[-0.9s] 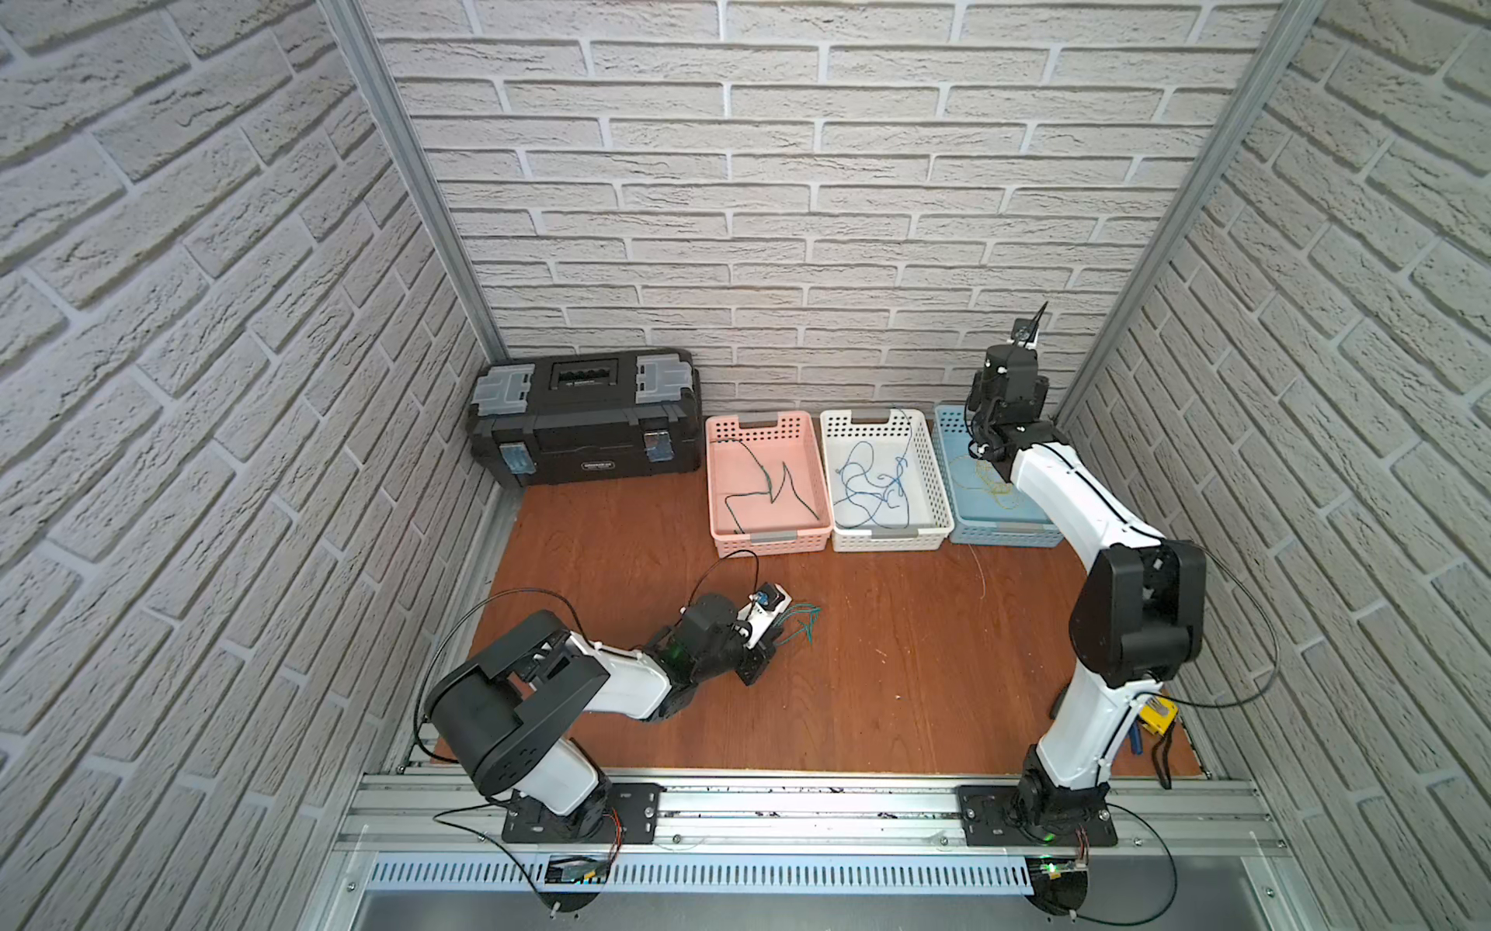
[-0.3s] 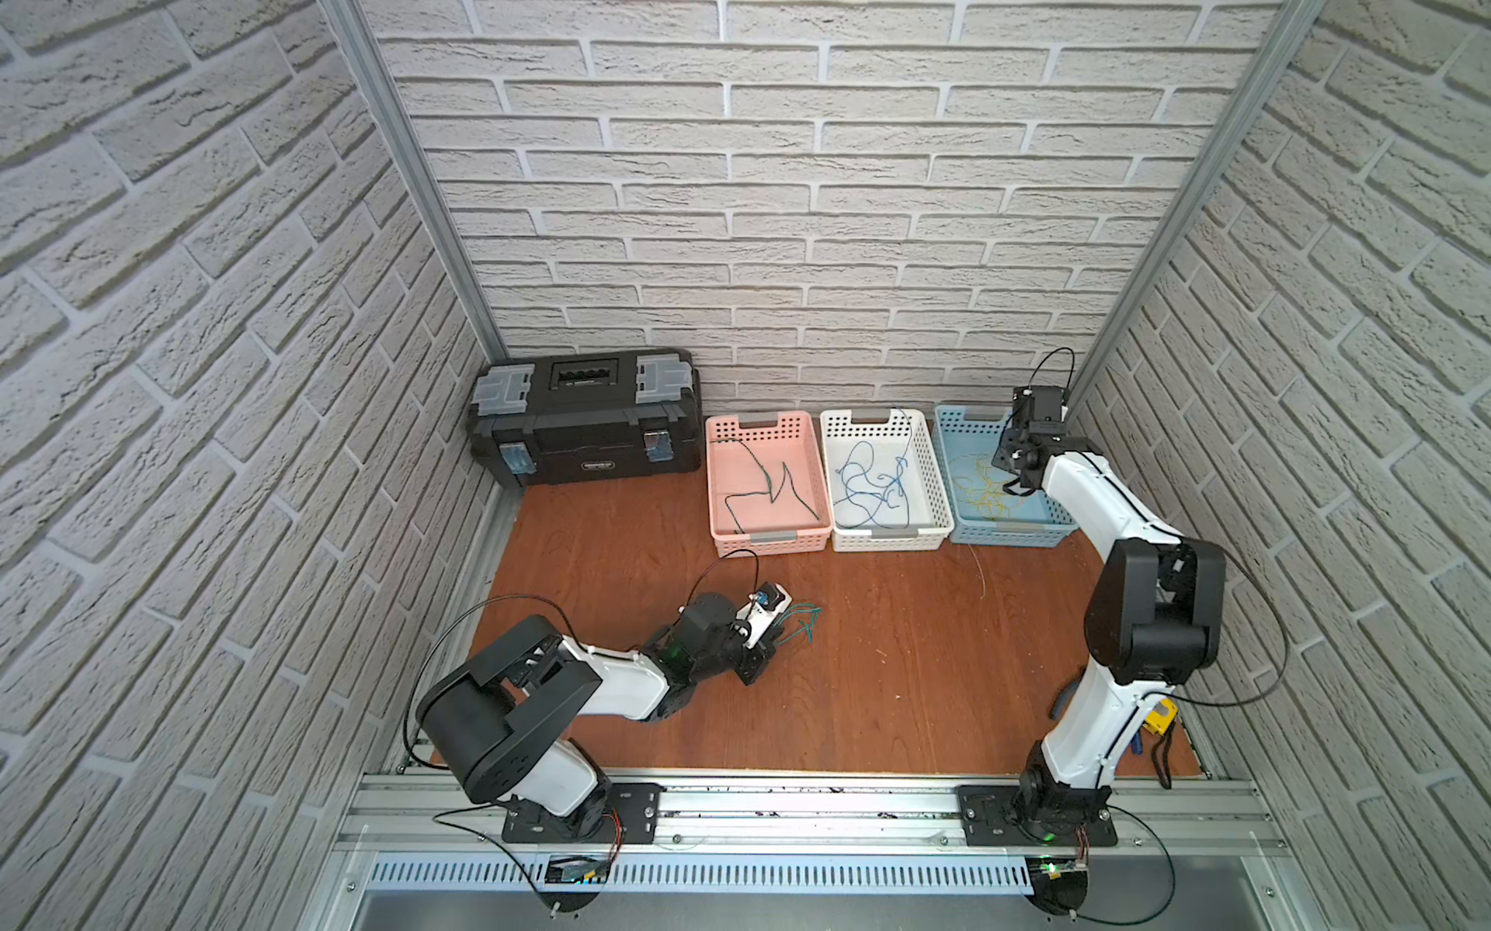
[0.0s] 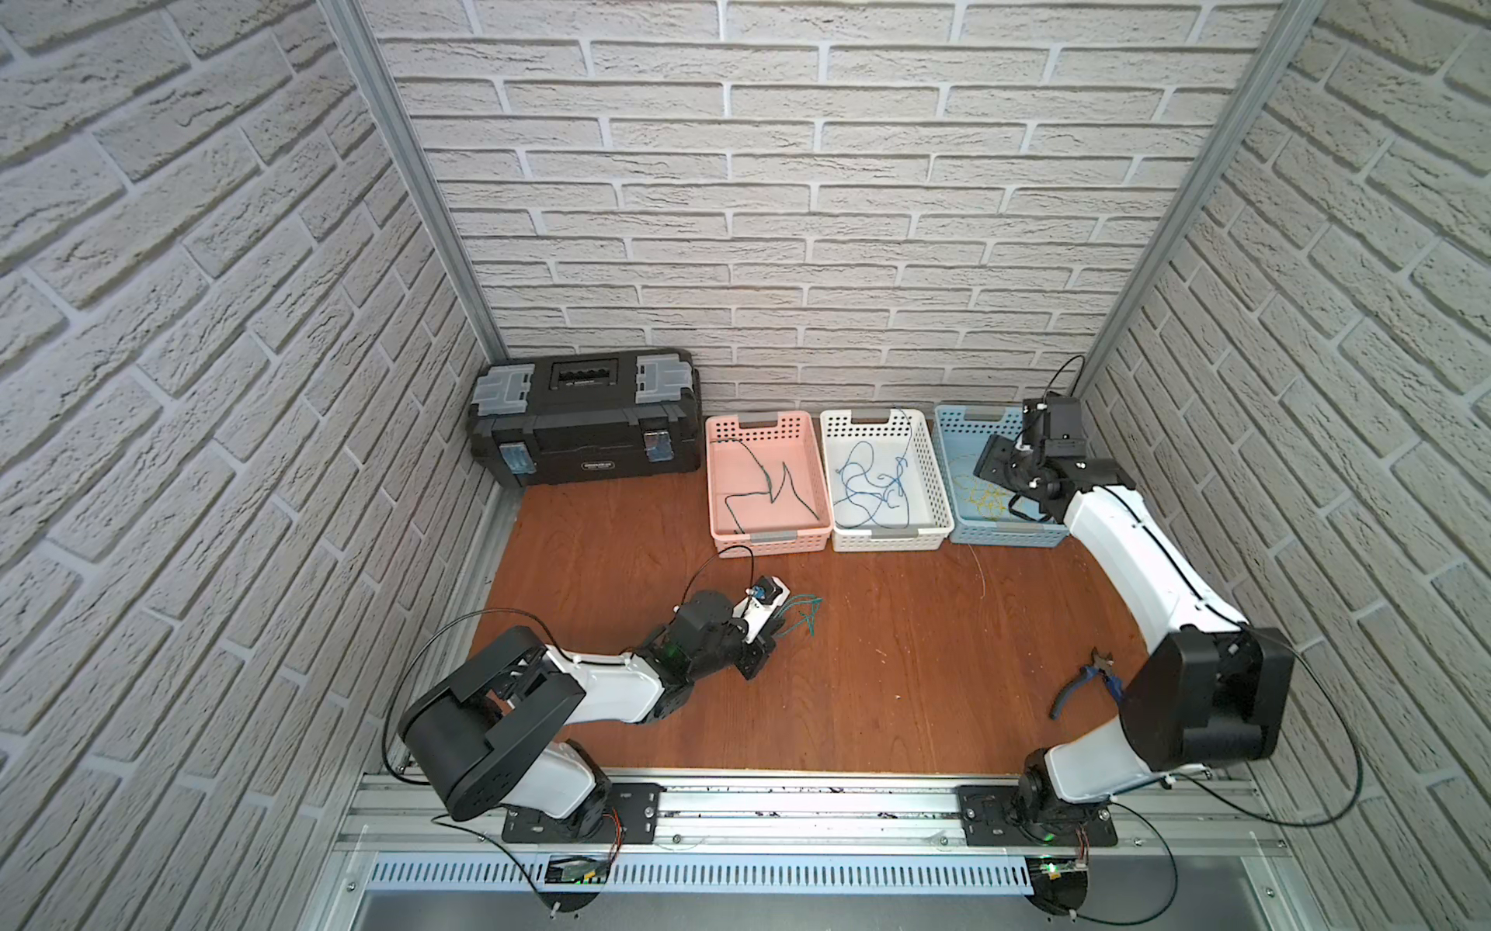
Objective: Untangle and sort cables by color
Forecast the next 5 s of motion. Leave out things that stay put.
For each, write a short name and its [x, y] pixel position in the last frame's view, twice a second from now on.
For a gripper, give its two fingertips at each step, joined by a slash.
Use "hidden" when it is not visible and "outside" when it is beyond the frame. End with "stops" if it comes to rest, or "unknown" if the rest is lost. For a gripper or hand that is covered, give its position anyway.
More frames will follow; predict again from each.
green cable: [797, 614] [787, 512] [762, 482] [755, 505] stops
yellow cable: [981, 531] [992, 486] stops
robot's left gripper: [781, 621]/[782, 623] [768, 535]/[769, 536] [744, 472]/[745, 473] [733, 474]/[751, 482] [681, 481]/[736, 501] [598, 531]/[654, 539] [599, 545]/[651, 556] [584, 543]/[637, 547] stops
robot's right gripper: [985, 456]/[1024, 471] [921, 545]/[973, 552] [905, 571]/[955, 572] [903, 560]/[953, 561] [948, 535]/[1014, 542] [954, 555]/[1019, 555] [956, 567]/[1015, 561] [946, 551]/[1003, 544] [939, 552]/[993, 546] [940, 534]/[994, 530] [939, 537]/[993, 533]

